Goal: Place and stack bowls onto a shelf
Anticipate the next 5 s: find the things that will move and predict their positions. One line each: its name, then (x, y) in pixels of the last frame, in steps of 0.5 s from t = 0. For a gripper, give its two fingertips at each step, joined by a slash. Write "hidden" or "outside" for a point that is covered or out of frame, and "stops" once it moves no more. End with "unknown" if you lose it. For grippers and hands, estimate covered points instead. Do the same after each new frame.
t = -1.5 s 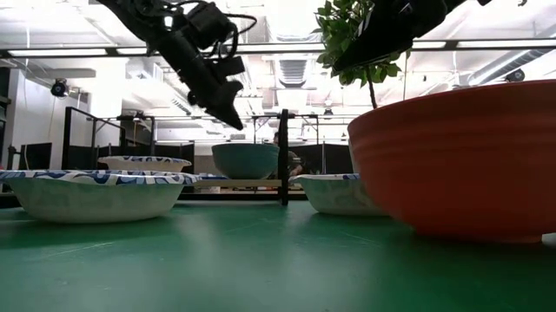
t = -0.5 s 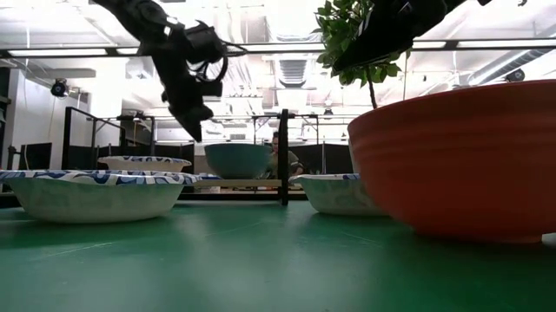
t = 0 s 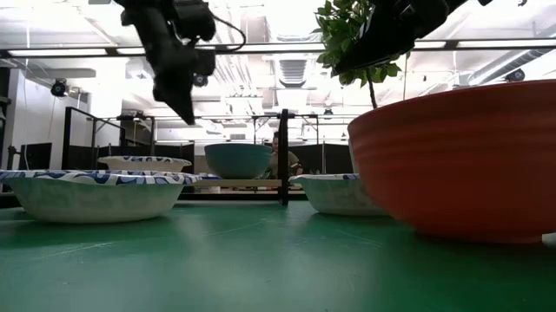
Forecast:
blue-patterned paper bowl: (97, 196) (96, 196) (95, 196) (103, 184) (143, 118) (144, 110) (149, 126) (147, 140) (147, 160) stops
robot's left gripper: (189, 121)/(189, 121) (143, 105)/(142, 104) (165, 156)/(154, 157) (154, 184)/(151, 185) (158, 99)/(158, 99) (134, 96)/(134, 96) (138, 110)/(138, 110) (135, 122)/(138, 123) (143, 103)/(148, 102) (135, 70)/(138, 61) (96, 94)/(100, 86)

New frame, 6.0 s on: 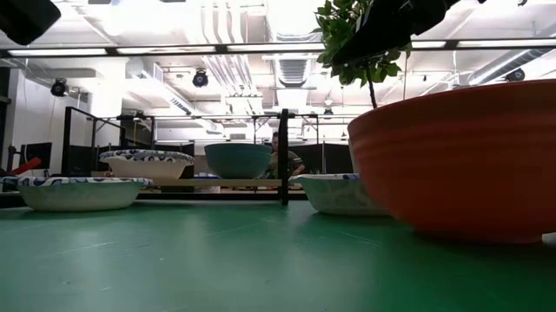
pink bowl: hidden hidden (0, 104) (93, 78) (209, 46) (220, 82) (231, 118) (235, 136) (236, 140) (236, 140) (236, 144)
robot's left gripper: outside outside outside outside (174, 30)/(174, 30) (209, 80)/(209, 80) (214, 108)/(214, 108) (219, 121)/(218, 121) (218, 110)/(217, 110) (242, 83)/(242, 83) (243, 119)/(244, 118)

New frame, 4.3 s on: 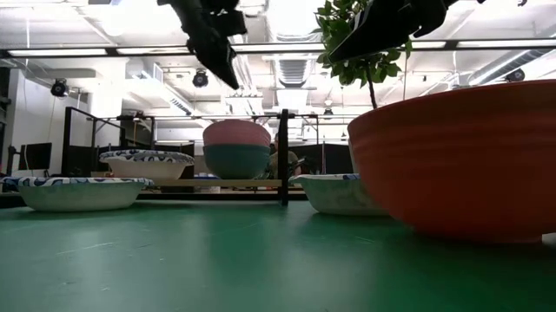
blue-patterned paper bowl: (79, 193) (79, 193) (79, 193) (79, 193) (79, 193) (79, 193) (79, 193) (89, 174) (136, 100) (148, 96) (147, 128)
pink bowl: (236, 140) (236, 140) (236, 151) stops
robot's left gripper: (233, 86)/(232, 86) (243, 104)/(244, 103) (244, 130)/(245, 130) (239, 93)/(239, 92) (142, 108)/(143, 105) (110, 144)/(116, 141) (105, 173)/(110, 175) (102, 174)/(102, 174) (126, 55)/(126, 55) (141, 84)/(141, 84) (147, 123)/(147, 123)

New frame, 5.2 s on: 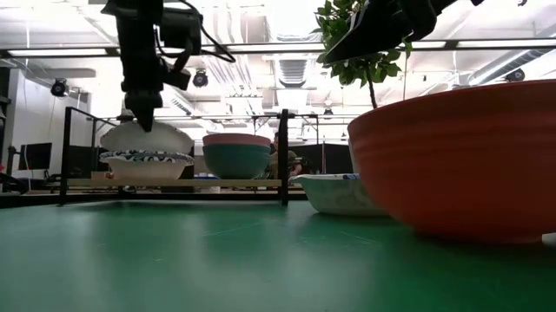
blue-patterned paper bowl: (147, 140) (146, 152) (146, 159) stops
blue-patterned paper bowl: (349, 194) (349, 194) (349, 194) (349, 194) (349, 194) (349, 194) (348, 185) (347, 169) (344, 162) (319, 163) (318, 188)
robot's left gripper: (148, 126)/(148, 127) (127, 120)/(127, 123) (174, 69)/(174, 65) (181, 47)/(173, 43) (178, 61)/(170, 58) (177, 63)/(169, 59) (181, 63)/(174, 58) (186, 59)/(183, 53) (190, 56)/(187, 51) (196, 44)/(193, 39) (203, 31)/(201, 23)
robot's right gripper: (324, 59)/(323, 60) (324, 59)/(323, 59) (320, 53)/(320, 54) (329, 77)/(329, 79) (345, 106)/(346, 107) (358, 143)/(361, 144) (364, 168)/(368, 169) (372, 190)/(376, 188) (366, 197)/(371, 194) (341, 193)/(344, 193) (300, 165)/(300, 165)

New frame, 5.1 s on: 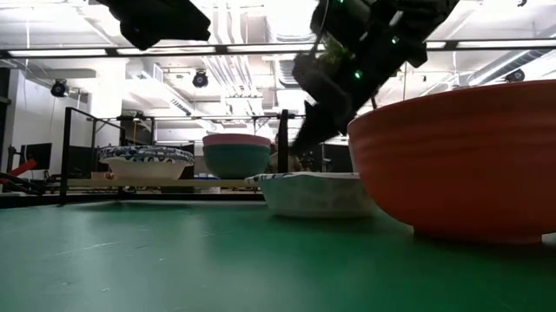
blue-patterned paper bowl: (319, 194) (319, 194) (319, 194) (319, 194) (319, 194) (319, 194) (320, 194) (322, 194) (319, 186) (244, 116) (165, 85)
orange bowl: (476, 161) (476, 161) (476, 161) (476, 161) (476, 161) (476, 161) (476, 161) (476, 161) (495, 158) (507, 156) (507, 156)
robot's left gripper: (203, 32)/(202, 23) (226, 95)/(230, 87) (250, 147)/(259, 142) (249, 157)/(259, 153) (248, 158)/(259, 153) (248, 165)/(259, 153) (253, 154)/(268, 143) (251, 182)/(269, 172) (266, 179)/(268, 178) (216, 94)/(216, 94) (119, 61)/(119, 61)
robot's right gripper: (288, 153)/(288, 153) (283, 122)/(283, 122) (293, 97)/(293, 97) (301, 112)/(301, 112) (301, 112)/(301, 112) (335, 79)/(335, 79) (351, 69)/(351, 69) (347, 69)/(347, 69) (346, 71)/(346, 71) (346, 70)/(346, 70) (328, 70)/(328, 70)

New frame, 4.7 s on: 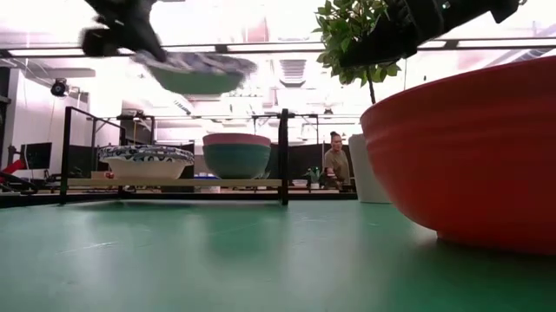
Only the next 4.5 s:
blue-patterned paper bowl: (195, 73) (145, 93) (144, 120) (145, 133) (144, 141) (144, 150) stops
robot's left gripper: (165, 63)/(165, 63) (109, 72)/(109, 72) (120, 97)/(123, 97) (129, 93)/(137, 94) (140, 81)/(145, 79) (120, 136)/(122, 136) (119, 115)/(121, 116) (120, 141)/(121, 142) (121, 129)/(122, 130) (104, 122)/(105, 122)
robot's right gripper: (337, 64)/(337, 64) (326, 68)/(326, 68) (323, 67)/(323, 67) (321, 93)/(321, 93) (318, 88)/(318, 88) (316, 83)/(316, 83) (316, 84)/(316, 84) (316, 83)/(316, 83) (317, 83)/(317, 83) (315, 79)/(315, 79)

